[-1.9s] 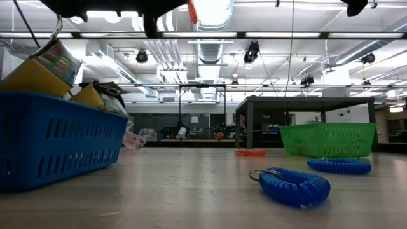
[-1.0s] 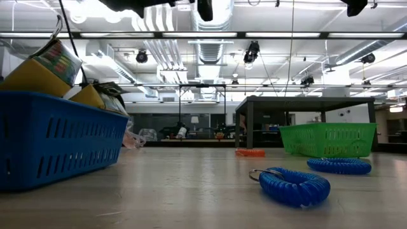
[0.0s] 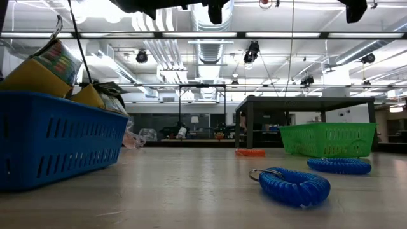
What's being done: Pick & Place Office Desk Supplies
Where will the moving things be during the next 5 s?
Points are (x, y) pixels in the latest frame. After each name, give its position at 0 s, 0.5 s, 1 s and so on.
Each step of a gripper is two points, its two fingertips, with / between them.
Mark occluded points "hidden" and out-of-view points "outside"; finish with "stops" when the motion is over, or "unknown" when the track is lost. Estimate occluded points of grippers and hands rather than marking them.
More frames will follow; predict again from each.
orange coil keychain: (265, 1) (266, 1) (266, 1) (265, 1) (262, 1) (259, 1) (257, 1) stops
robot's right gripper: outside outside/(303, 3) outside/(292, 3) outside outside/(263, 7) outside/(257, 4) outside/(255, 7) outside stops

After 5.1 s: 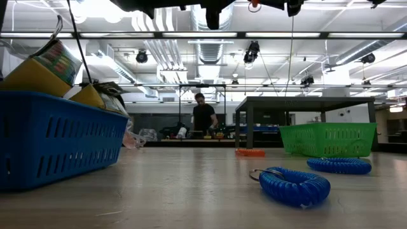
orange coil keychain: (254, 1) (254, 1) (254, 1) (254, 1) (254, 1) (255, 1) (261, 0) (294, 0) (347, 1) (394, 1) hidden
robot's left gripper: outside outside outside outside outside outside (250, 6)/outside (243, 1)/outside (229, 1)/outside stops
robot's right gripper: outside outside outside outside outside (246, 1)/(246, 1) outside (273, 3)/(274, 3) (331, 6)/(331, 7) outside outside

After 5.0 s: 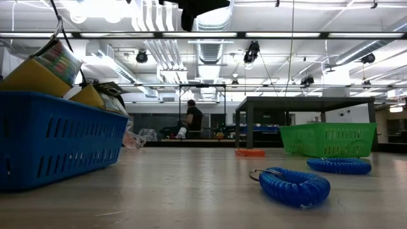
robot's left gripper: (229, 3)/outside (229, 3)/outside (229, 3)/outside (229, 3)/outside (229, 3)/outside (229, 3)/outside (229, 3)/outside (229, 5)/outside (226, 3)/outside outside (215, 5)/outside
robot's right gripper: outside outside outside outside outside outside outside (358, 5)/(357, 20) (301, 32)/(303, 41) (280, 80)/(277, 82) (261, 111)/(257, 110)

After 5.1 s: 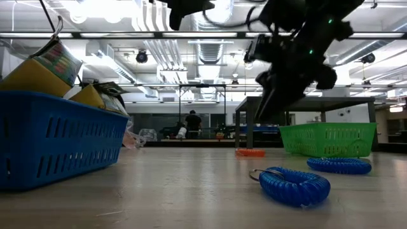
orange coil keychain: (250, 153) (250, 153) (250, 153) (252, 153) (253, 153) (237, 130) (244, 68) (310, 33) (371, 35) hidden hidden
robot's right gripper: (260, 120)/(257, 119) (264, 147)/(261, 145) (259, 156)/(255, 153) (261, 164)/(258, 162) (258, 159)/(258, 159) (240, 133)/(240, 133) (251, 68)/(251, 68) (317, 29)/(317, 29) (390, 21)/(390, 22) outside outside

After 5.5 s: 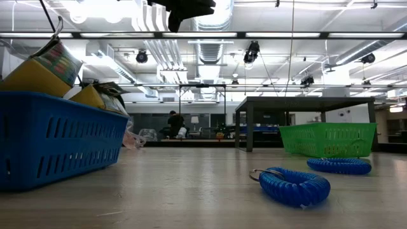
robot's left gripper: (213, 12)/(215, 5) (213, 12)/(215, 5) (213, 12)/(216, 5) (213, 12)/(216, 5) (213, 12)/(215, 5) (213, 12)/(215, 5) (213, 13)/(215, 7) (195, 6)/(195, 1) (164, 12)/(163, 8) (134, 30)/(131, 25) (112, 46)/(109, 42)
robot's right gripper: outside outside outside outside outside outside outside (347, 62)/(352, 69) (334, 94)/(340, 98) (328, 111)/(335, 115) (345, 128)/(352, 130)

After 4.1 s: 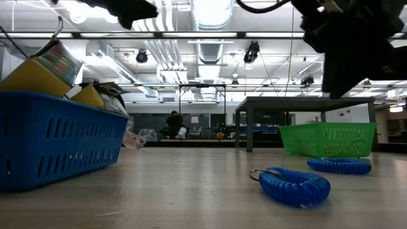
blue coil keychain: (339, 166) (339, 166) (339, 166) (339, 166) (339, 166) (340, 165) (340, 166) (351, 165) (349, 159) (363, 104) (390, 57)
robot's left gripper: (159, 15)/(157, 11) (126, 34)/(124, 30) (111, 46)/(108, 42) (108, 55)/(105, 51) (109, 54)/(106, 50) (109, 54)/(106, 50) (109, 54)/(106, 50) (109, 54)/(106, 50) (109, 55)/(106, 50) (107, 59)/(104, 55) (99, 78)/(96, 75)
robot's right gripper: (326, 94)/(332, 98) (327, 115)/(334, 118) (346, 128)/(353, 130) (347, 138)/(354, 140) (345, 154)/(353, 156) (349, 161)/(357, 163) (345, 168)/(353, 170) (360, 172)/(361, 173) (357, 163)/(358, 163) (359, 92)/(359, 92) outside

